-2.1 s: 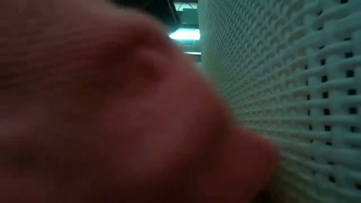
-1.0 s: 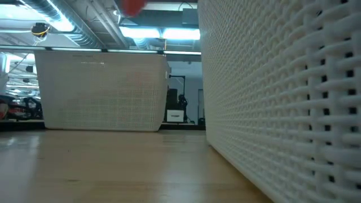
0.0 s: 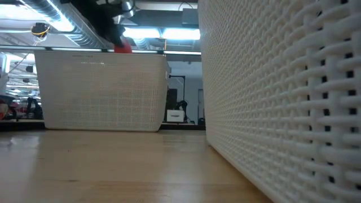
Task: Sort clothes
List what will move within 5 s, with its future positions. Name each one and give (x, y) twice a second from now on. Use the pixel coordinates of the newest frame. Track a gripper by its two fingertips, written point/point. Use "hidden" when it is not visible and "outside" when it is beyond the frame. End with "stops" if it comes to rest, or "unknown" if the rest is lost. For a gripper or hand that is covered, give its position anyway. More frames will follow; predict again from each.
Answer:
cream and maroon sock with label: (1, 110) (1, 110) (1, 110) (1, 110) (1, 110) (1, 110) (1, 110) (3, 109) (9, 105) (15, 101) (18, 102)
left gripper: (121, 48)/(124, 45) (121, 37)/(127, 35) (108, 19)/(132, 16) (74, 16)/(88, 12) (40, 13)/(44, 8) outside outside outside outside outside outside

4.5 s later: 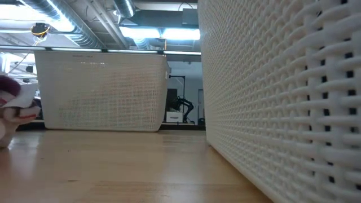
pale pink sock: hidden hidden (125, 21) (125, 31) hidden hidden hidden hidden hidden hidden hidden
cream and maroon sock with label: (15, 101) (18, 102) (22, 102) (24, 103) (24, 103) (24, 103) (24, 103) (24, 103) (24, 106) (68, 34) (117, 2)
cream sock with thin stripes: (3, 130) (4, 129) (6, 128) (7, 127) (7, 127) (7, 127) (7, 127) (7, 127) (7, 127) (46, 50) (113, 8)
left gripper: outside outside outside (120, 25)/(124, 22) (104, 22)/(124, 22) (76, 30)/(100, 28) (52, 62)/(68, 43) (36, 90)/(55, 64) (18, 104)/(28, 96) (69, 24)/(76, 19) outside

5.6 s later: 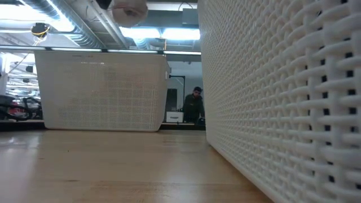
cream and maroon sock with label: (131, 6) (130, 5) (125, 2) (130, 3) (131, 10) (123, 8) (113, 18) (103, 74) (134, 128) stops
cream sock with thin stripes: (127, 14) (127, 12) (122, 8) (125, 7) (124, 8) (119, 15) (103, 29) (74, 88) (96, 126) stops
left gripper: (117, 3)/(122, 1) (117, 3)/(122, 1) (116, 2)/(120, 0) outside outside outside outside (89, 43)/(98, 38) (77, 70)/(99, 71) (83, 105)/(97, 102) (88, 127)/(94, 122)
right gripper: outside (125, 1)/(175, 11) (126, 7)/(169, 23) (132, 24)/(170, 33) (136, 35)/(145, 40) (121, 4)/(126, 7) outside (141, 3)/(147, 8) (137, 9)/(146, 19) (136, 20)/(145, 29) (134, 25)/(144, 35)

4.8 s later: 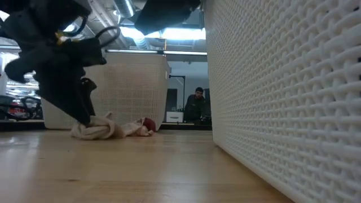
cream sock with thin stripes: (97, 127) (95, 124) (115, 55) (120, 19) (113, 39) hidden hidden hidden hidden hidden hidden
white woven basket: (103, 91) (103, 91) (103, 91) (103, 91) (103, 91) (103, 91) (103, 91) (96, 88) (103, 90) stops
left gripper: (87, 126)/(95, 120) (89, 116)/(94, 113) outside outside (108, 41)/(112, 38) (111, 45)/(118, 44) (99, 46)/(124, 46) (118, 70)/(126, 64) (120, 59)/(124, 53) (116, 70)/(120, 65) (113, 92)/(117, 89)

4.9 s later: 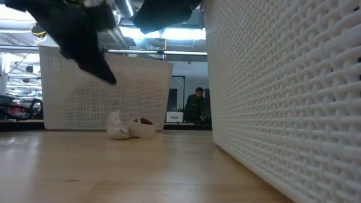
cream and maroon sock with label: (130, 127) (128, 129) (125, 90) (122, 41) (120, 2) hidden hidden hidden hidden hidden hidden
left gripper: (113, 85)/(117, 81) (109, 122)/(118, 123) outside outside outside (95, 43)/(103, 43) (99, 46)/(106, 45) (106, 49)/(110, 47) (112, 47)/(117, 45) (119, 43)/(125, 38) (106, 42)/(120, 32)

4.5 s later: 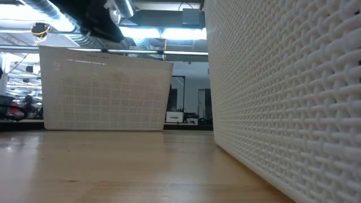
left gripper: (119, 43)/(125, 38) (106, 42)/(120, 32) (93, 41)/(116, 26) (87, 42)/(112, 23) (86, 42)/(110, 23) (84, 40)/(109, 20) (81, 38)/(105, 16) (88, 50)/(102, 38) (95, 62)/(98, 59) (67, 54)/(104, 47) (78, 56)/(94, 28)

